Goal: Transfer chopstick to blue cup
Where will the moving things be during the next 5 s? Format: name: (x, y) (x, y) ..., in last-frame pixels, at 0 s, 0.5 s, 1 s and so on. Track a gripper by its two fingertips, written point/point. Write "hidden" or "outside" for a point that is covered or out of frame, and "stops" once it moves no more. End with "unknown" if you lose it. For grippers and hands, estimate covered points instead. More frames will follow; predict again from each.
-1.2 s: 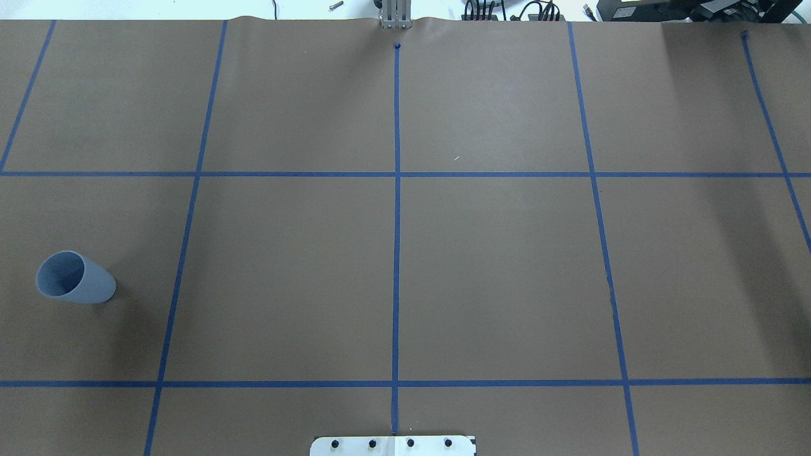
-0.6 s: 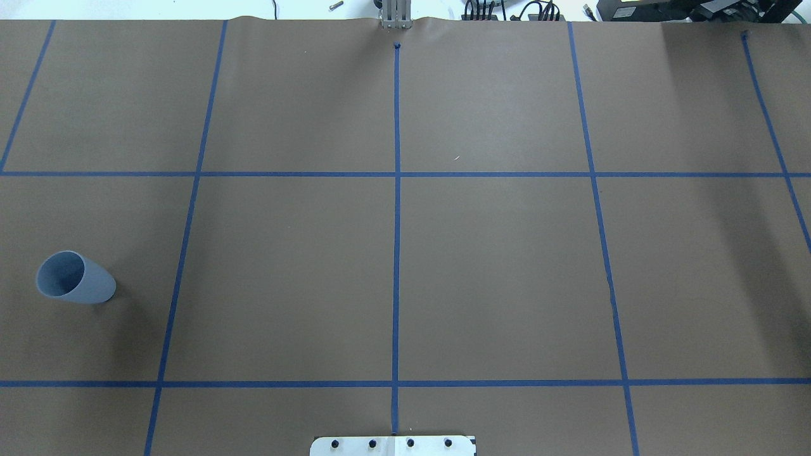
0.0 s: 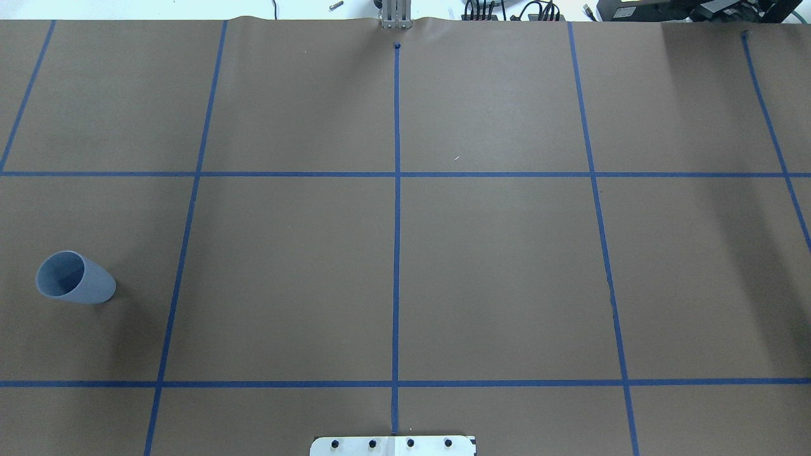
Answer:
light blue cup: (75, 277) (75, 277) (75, 277) (75, 277) (75, 277) (75, 277) (75, 277) (75, 277) (75, 277) (79, 273) (122, 236)
robot's left gripper: outside outside outside outside outside outside/(43, 223) (14, 255)/(63, 249) (19, 267)/(67, 262) (27, 275)/(69, 271) (53, 275)/(56, 274) (71, 264)/(73, 264)

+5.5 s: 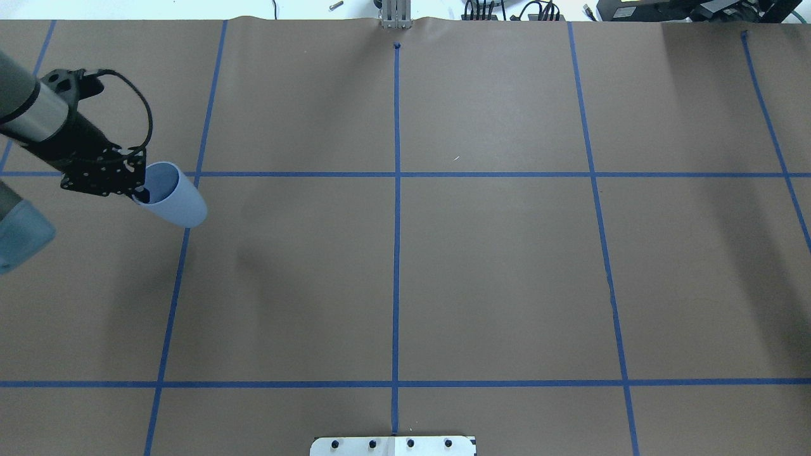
light blue cup: (170, 195) (282, 162) (359, 157) (391, 172) (396, 184) stops
robot's left gripper: (146, 198)/(148, 198) (263, 158)/(265, 157) (349, 159)/(351, 157) (370, 179)/(372, 178) (370, 191)/(381, 185) (350, 176)/(394, 155) (313, 153)/(359, 129) (298, 154)/(345, 130) (293, 156)/(341, 131) (284, 160)/(331, 136) (283, 160)/(330, 136)

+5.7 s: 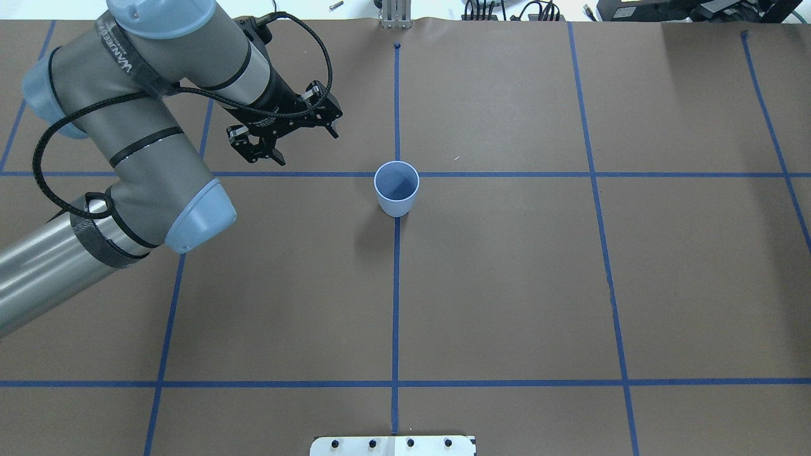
pink chopstick: hidden hidden hidden hidden hidden (599, 55) (510, 127) (426, 194) (412, 199) (410, 197) (402, 200)
robot's left gripper: (285, 159)/(333, 134) (285, 157)/(333, 133) (281, 159)/(329, 135) (251, 152)/(300, 126) (165, 126)/(215, 104) (65, 111)/(115, 96) (37, 115)/(88, 103) (35, 117)/(86, 104) (35, 117)/(85, 105) stops
robot's right gripper: outside outside outside outside (766, 25)/(771, 25) (576, 59)/(582, 60) (460, 141)/(465, 142) (420, 203)/(426, 203) (402, 210)/(408, 209) (405, 205)/(410, 205) (391, 195)/(398, 195)

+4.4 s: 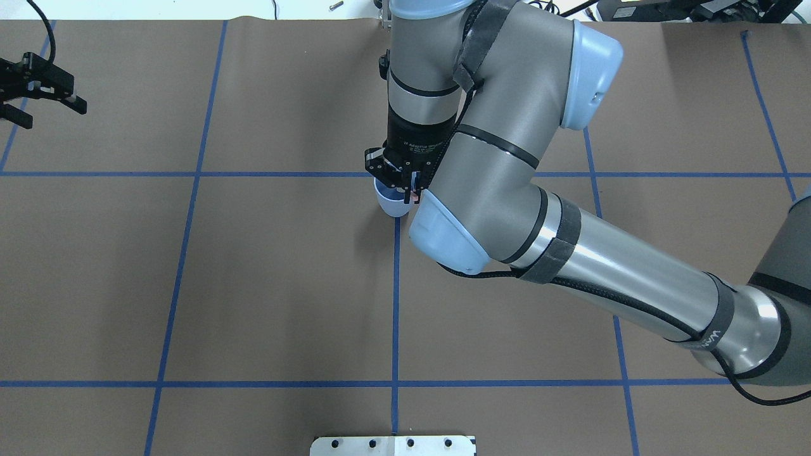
pink chopstick: (412, 196) (404, 199) (397, 198) stops
robot's left gripper: (33, 121)/(83, 108) (32, 123)/(82, 110) (32, 123)/(82, 110) (10, 118)/(61, 104) outside outside outside outside outside outside outside
robot's right gripper: (405, 206)/(410, 206) (394, 197)/(400, 197) (371, 168)/(413, 167) (436, 129)/(492, 130) (573, 150)/(624, 144) (712, 170)/(762, 159) outside outside outside stops

